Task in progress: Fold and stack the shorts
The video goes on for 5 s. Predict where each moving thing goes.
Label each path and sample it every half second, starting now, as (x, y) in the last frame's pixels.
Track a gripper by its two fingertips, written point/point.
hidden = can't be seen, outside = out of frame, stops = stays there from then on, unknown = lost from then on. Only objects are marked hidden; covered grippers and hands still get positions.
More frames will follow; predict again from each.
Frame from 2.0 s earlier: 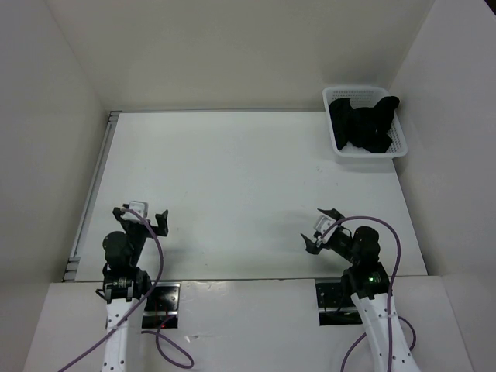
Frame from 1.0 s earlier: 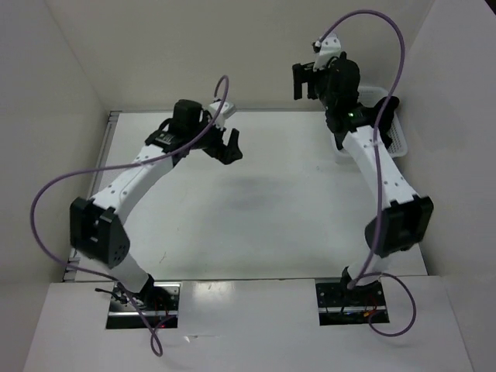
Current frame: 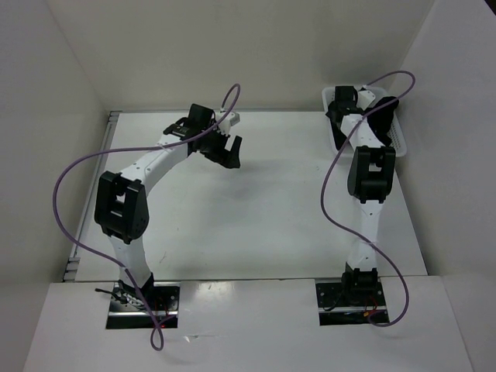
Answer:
black shorts: (363, 124) (363, 123) (359, 112) (361, 85) (316, 72) (261, 133) (249, 164) (246, 172) (239, 163) (229, 170) (229, 170)
robot's left gripper: (222, 157)/(240, 166) (221, 160)/(238, 169) (219, 157)/(236, 167) (209, 152)/(228, 165) (195, 147)/(217, 160) (193, 156)/(215, 167) (219, 190)/(236, 203) (237, 203)/(240, 205) (176, 156)/(178, 157) (157, 165)/(180, 169) (150, 167)/(173, 170)
robot's right gripper: (336, 117)/(350, 130) (347, 123)/(347, 123) (350, 90)/(350, 90) (377, 32)/(377, 32) outside (251, 90)/(275, 89) (273, 156)/(292, 152) (277, 174)/(281, 173) (296, 175)/(296, 175) (295, 181)/(298, 180) (261, 141)/(275, 134)

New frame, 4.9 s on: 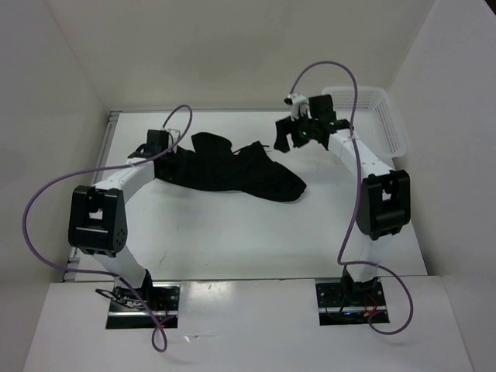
black shorts: (229, 170) (229, 170) (229, 170) (231, 169) (220, 159) (208, 149) (227, 176) (225, 182) stops
robot's left gripper: (155, 172)/(178, 176) (140, 168)/(163, 169) (150, 173)/(169, 173) (158, 167)/(158, 167) (107, 114)/(107, 114) (73, 96)/(73, 96) (142, 111)/(142, 111) (157, 138)/(174, 140) (192, 216)/(206, 225) (195, 213)/(201, 217) (185, 212)/(194, 217)
robot's right gripper: (274, 148)/(290, 140) (249, 153)/(266, 152) (249, 152)/(252, 152) (251, 143)/(251, 143) (302, 92)/(302, 92) (309, 84)/(309, 84) (281, 105)/(291, 101) (269, 123)/(292, 118) (289, 180)/(308, 177) (286, 180)/(304, 178) (289, 182)/(290, 182)

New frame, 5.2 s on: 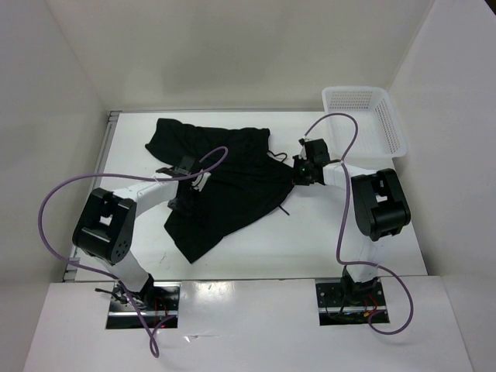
robot's left gripper: (179, 212)/(186, 216) (167, 210)/(167, 210) (176, 209)/(185, 212) (179, 218)/(181, 218) (170, 203)/(170, 203) (150, 191)/(155, 190) (166, 195)/(172, 196) (160, 201)/(167, 202) (165, 194)/(170, 194) (149, 176)/(150, 176) (167, 188)/(174, 189)
robot's right gripper: (290, 182)/(290, 182) (294, 183)/(294, 183) (296, 185)/(296, 185) (296, 186)/(296, 186) (298, 189)/(298, 189) (298, 190)/(298, 190) (298, 190)/(298, 190) (298, 191)/(298, 191) (297, 191)/(297, 191) (299, 193)/(299, 193) (300, 196)/(300, 196)

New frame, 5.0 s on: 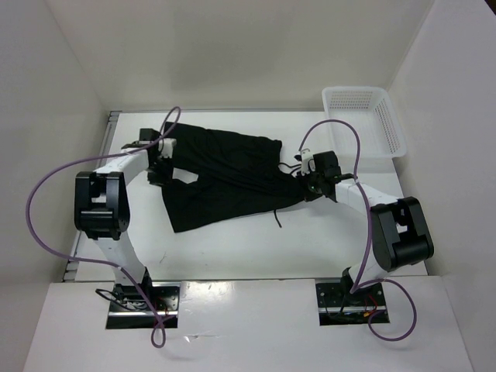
robot's left gripper: (165, 186)/(171, 187) (170, 188)/(178, 190) (170, 187)/(174, 187) (170, 187)/(170, 187) (164, 189)/(168, 189) (166, 189)/(167, 189) (166, 189)/(170, 189) (170, 187)/(174, 188) (173, 187)/(173, 187) (171, 185)/(171, 185) (164, 169)/(164, 169)

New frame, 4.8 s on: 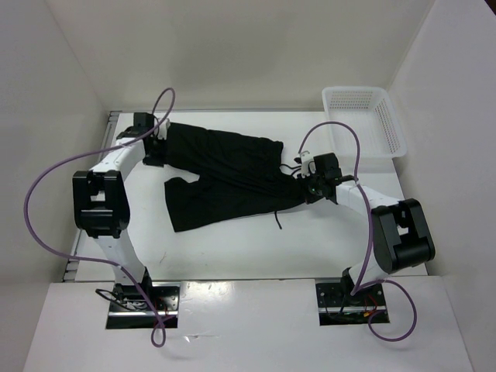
black shorts: (225, 177) (225, 175) (226, 175) (227, 175) (223, 150) (226, 159) (238, 195) (231, 189) (231, 102) (240, 130) (247, 181)
robot's left gripper: (164, 166)/(164, 166) (177, 194)/(183, 196) (182, 230)/(196, 243) (192, 224)/(193, 225) (166, 123)/(166, 123) (156, 177)/(156, 177) (164, 223)/(164, 223) (173, 193)/(173, 193) (139, 53)/(139, 53) (165, 168)/(165, 168) (178, 229)/(178, 229)
robot's right gripper: (301, 197)/(301, 197) (296, 175)/(296, 175) (297, 183)/(297, 182) (298, 188)/(298, 188) (290, 117)/(290, 117) (300, 172)/(300, 171) (312, 214)/(312, 214) (310, 190)/(310, 190) (292, 61)/(293, 60) (296, 147)/(297, 147) (307, 201)/(307, 200)

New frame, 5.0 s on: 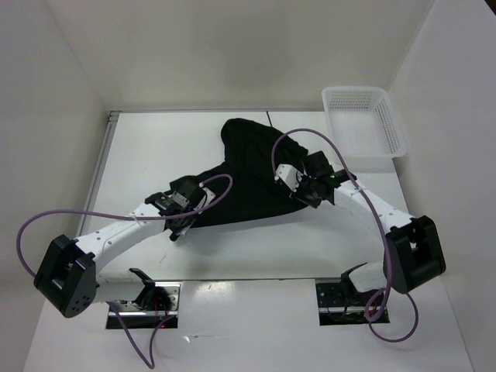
black shorts: (247, 180) (250, 191) (250, 191) (250, 191) (250, 191) (250, 191) (251, 191) (251, 191) (251, 191) (248, 191) (241, 201)
robot's left gripper: (178, 228)/(178, 228) (168, 243)/(174, 249) (176, 190)/(187, 195) (184, 197)/(194, 201) (178, 189)/(190, 193) (201, 139)/(218, 145) (221, 114)/(234, 119) (222, 134)/(233, 139) (228, 140)/(228, 140) (216, 130)/(216, 130) (198, 208)/(205, 216)
robot's right gripper: (307, 201)/(307, 200) (314, 224)/(319, 204) (301, 188)/(310, 172) (297, 213)/(297, 212) (304, 226)/(304, 226) (287, 196)/(290, 186) (288, 150)/(296, 146) (291, 149)/(308, 143) (299, 150)/(299, 150) (296, 145)/(296, 145) (292, 188)/(292, 188)

